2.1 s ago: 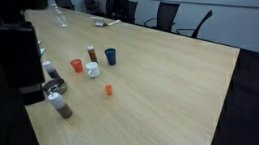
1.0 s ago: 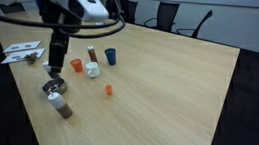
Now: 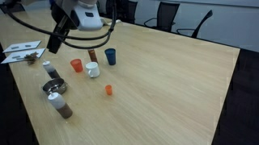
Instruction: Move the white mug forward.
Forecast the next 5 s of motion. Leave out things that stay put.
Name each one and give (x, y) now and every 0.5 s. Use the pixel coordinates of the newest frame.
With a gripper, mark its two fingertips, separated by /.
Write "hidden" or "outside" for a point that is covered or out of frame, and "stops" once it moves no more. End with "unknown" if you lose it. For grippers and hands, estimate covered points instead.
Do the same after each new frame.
gripper: (55, 52)/(63, 36) (65, 47)/(77, 34) (66, 47)/(78, 35) (70, 55)/(85, 46) (65, 63)/(81, 54) (66, 63)/(82, 56) (59, 74)/(75, 69) (59, 75)/(75, 70) (67, 77)/(83, 74) (75, 77)/(90, 76) (78, 76)/(92, 75)

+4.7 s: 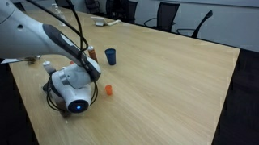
gripper: (76, 76)/(90, 75) (78, 77)/(93, 76) (78, 77)/(93, 76) (73, 77)/(88, 75) (69, 76)/(85, 72) (73, 75)/(88, 71) (78, 75)/(92, 73) (82, 75)/(95, 73) (85, 75)/(95, 74) (89, 74)/(92, 74) (90, 74)/(92, 73)

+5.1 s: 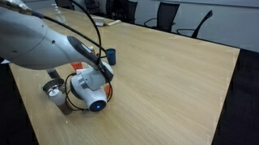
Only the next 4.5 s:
white mug: (93, 70) (90, 71) (84, 76) (76, 79) (69, 83) (67, 86) (66, 89) stops
gripper: (90, 74)/(92, 73) (88, 76)/(90, 76) (81, 81)/(83, 80) (76, 80)/(78, 79) (65, 90)/(67, 88) (62, 93)/(64, 91) (63, 93)/(65, 92) (64, 95)/(69, 92) (63, 96)/(71, 90) (65, 99)/(78, 89)

